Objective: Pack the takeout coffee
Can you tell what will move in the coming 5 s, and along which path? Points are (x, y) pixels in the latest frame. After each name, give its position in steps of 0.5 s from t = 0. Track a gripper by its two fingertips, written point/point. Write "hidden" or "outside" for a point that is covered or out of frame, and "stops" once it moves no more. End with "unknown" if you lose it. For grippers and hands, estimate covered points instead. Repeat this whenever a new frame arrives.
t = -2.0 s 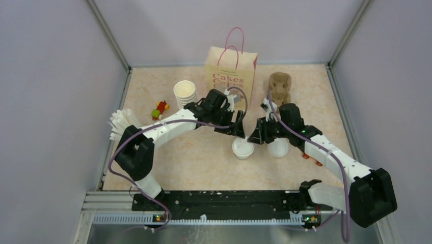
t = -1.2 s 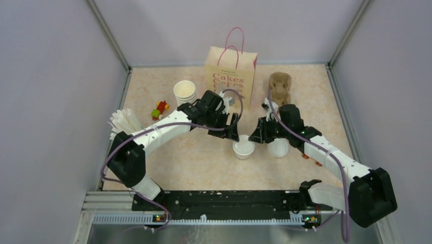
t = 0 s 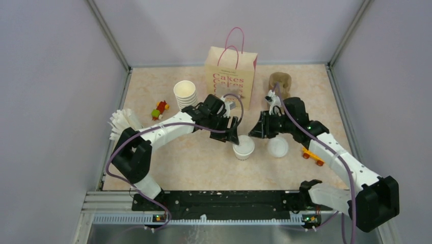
robot's left gripper: (226, 141)/(238, 143) (227, 142)/(239, 144) (228, 141)/(240, 143) (229, 142)/(241, 144) (230, 142)/(241, 143) (229, 142)/(241, 144) (230, 142)/(241, 144) (232, 141)/(243, 144) (235, 139)/(245, 143) stops
robot's right gripper: (249, 134)/(252, 133) (245, 144)/(247, 144) (247, 145)/(249, 145) (248, 131)/(256, 132) (252, 143)/(259, 145) (251, 148)/(255, 149) (252, 148)/(255, 149) (253, 136)/(259, 137) (253, 138)/(258, 138) stops

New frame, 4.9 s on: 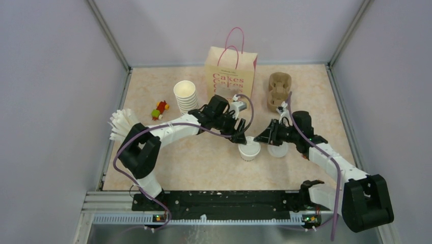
robot's left gripper: (237, 137)/(246, 143) (237, 137)/(247, 143) (236, 134)/(248, 140) (230, 141)/(242, 143) (234, 144)/(242, 143) (235, 145)/(241, 144) (236, 146)/(242, 145) (236, 137)/(245, 138) (232, 132)/(245, 134) (236, 136)/(247, 137) (238, 144)/(246, 143)
robot's right gripper: (255, 140)/(257, 140) (254, 141)/(260, 143) (254, 143)/(259, 144) (255, 142)/(259, 144) (255, 143)/(259, 144) (255, 143)/(260, 144) (256, 144)/(260, 145) (257, 144)/(262, 147) (258, 139)/(265, 143) (260, 135)/(266, 137) (261, 142)/(264, 143)

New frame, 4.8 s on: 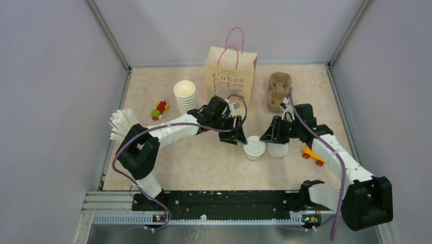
white lidded coffee cup: (254, 148) (254, 150) (254, 150) (254, 150) (254, 150) (254, 150) (254, 150) (254, 149) (253, 148) (250, 141) (280, 124)
robot's left gripper: (238, 144)/(247, 143) (238, 143)/(247, 143) (233, 131)/(247, 132) (212, 120)/(230, 123) (198, 126)/(217, 129) stops
robot's right gripper: (260, 139)/(264, 140) (261, 143)/(265, 144) (260, 129)/(274, 131) (248, 138)/(265, 133) (244, 143)/(264, 137) (244, 146)/(262, 140) (244, 145)/(263, 139) (246, 148)/(262, 142) (245, 147)/(260, 142) (243, 140)/(258, 135) (270, 119)/(286, 118)

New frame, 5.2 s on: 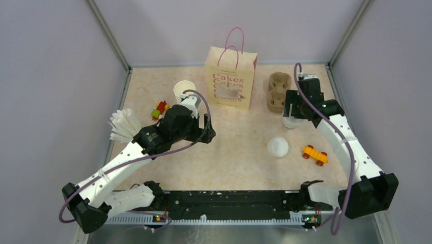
white lidded coffee cup: (293, 117) (302, 122) stops
paper bag with pink handles: (231, 78) (231, 78) (231, 78) (231, 78) (232, 78) (234, 78) (239, 85) (240, 110) (233, 135) (226, 134) (226, 134)
robot's left gripper: (196, 130)/(214, 133) (194, 131)/(212, 134) (193, 131)/(212, 134) (191, 133)/(210, 137) (187, 135)/(206, 138) (187, 137)/(206, 139) (185, 119)/(205, 119) (185, 111)/(205, 109) (193, 114)/(212, 120) (193, 110)/(214, 114) (185, 106)/(207, 110)
robot's right gripper: (287, 112)/(303, 113) (297, 115)/(312, 119) (298, 106)/(318, 111) (273, 57)/(286, 62) (252, 54)/(264, 58) (254, 63)/(259, 64) (259, 65)/(260, 65) (256, 88)/(257, 88) (244, 101)/(246, 100) (243, 87)/(254, 85) (278, 82)/(289, 83)

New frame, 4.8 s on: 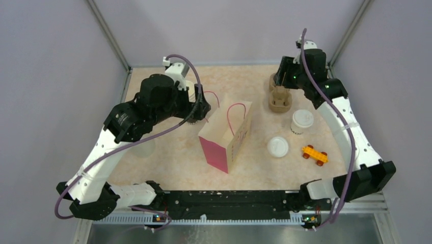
robot's left gripper: (187, 103)/(209, 106) (188, 109)/(209, 114) (203, 110)/(209, 111) (209, 118)/(209, 118) (213, 113)/(213, 112) (211, 115)/(218, 111) (209, 117)/(215, 115) (207, 119)/(213, 117) stops
robot's right gripper: (274, 78)/(285, 79) (275, 90)/(285, 91) (273, 87)/(285, 87) (273, 76)/(286, 77) (261, 68)/(276, 71) (222, 106)/(241, 106) (223, 110)/(239, 109) (251, 115)/(251, 115) (244, 111)/(248, 111) (249, 98)/(252, 98) (249, 106)/(249, 106)

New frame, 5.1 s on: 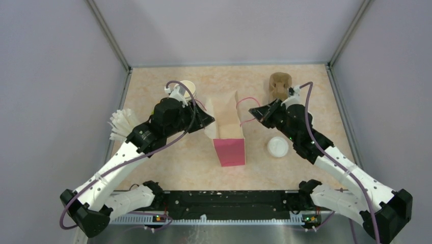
robot's left gripper: (207, 121)/(213, 118) (205, 119)/(216, 115) (201, 118)/(217, 115) (204, 111)/(219, 111) (194, 110)/(211, 112) (190, 115)/(207, 119) (191, 110)/(209, 112) (193, 108)/(209, 108) stops
robot's right gripper: (251, 109)/(251, 109) (252, 106)/(254, 108) (257, 98)/(261, 102) (262, 83)/(268, 87) (273, 67)/(284, 71) (282, 84)/(291, 85) (279, 83)/(287, 84) (278, 87)/(285, 88) (277, 88)/(284, 88) (277, 89)/(283, 90) (279, 84)/(284, 84)

